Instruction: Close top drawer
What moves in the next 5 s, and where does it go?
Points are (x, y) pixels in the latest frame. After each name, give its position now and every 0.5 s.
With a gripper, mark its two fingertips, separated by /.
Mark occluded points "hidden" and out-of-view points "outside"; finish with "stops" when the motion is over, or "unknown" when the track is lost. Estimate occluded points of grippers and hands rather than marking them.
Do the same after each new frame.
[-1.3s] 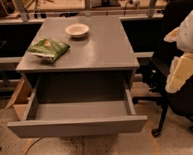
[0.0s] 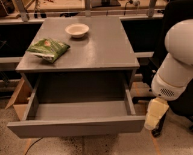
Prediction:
gray top drawer: (80, 105) (80, 105) (80, 105) (80, 105) (80, 105) (80, 105) (80, 104) (80, 101) (80, 97) (80, 96) (80, 93)
robot gripper with yellow fingers: (149, 128)/(148, 119) (148, 129)/(147, 120) (145, 131)/(145, 122) (143, 133)/(143, 124) (139, 134)/(139, 126) (130, 133)/(131, 125) (122, 130)/(124, 123) (115, 125)/(118, 119) (110, 119)/(112, 114) (108, 117)/(111, 112) (108, 117)/(110, 111)

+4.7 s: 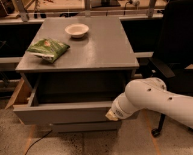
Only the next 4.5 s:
gray top drawer: (80, 95) (80, 93) (80, 90) (80, 86) (80, 83) (80, 83) (80, 83) (80, 82) (80, 80) (80, 80)
robot gripper with yellow fingers: (107, 117)/(110, 111) (106, 115)/(109, 110) (102, 107)/(104, 103) (99, 101)/(100, 97) (99, 97)/(99, 94) (99, 96)/(100, 93) (99, 96)/(100, 92) (98, 95)/(98, 91) (96, 95)/(96, 91) (96, 96)/(96, 92)

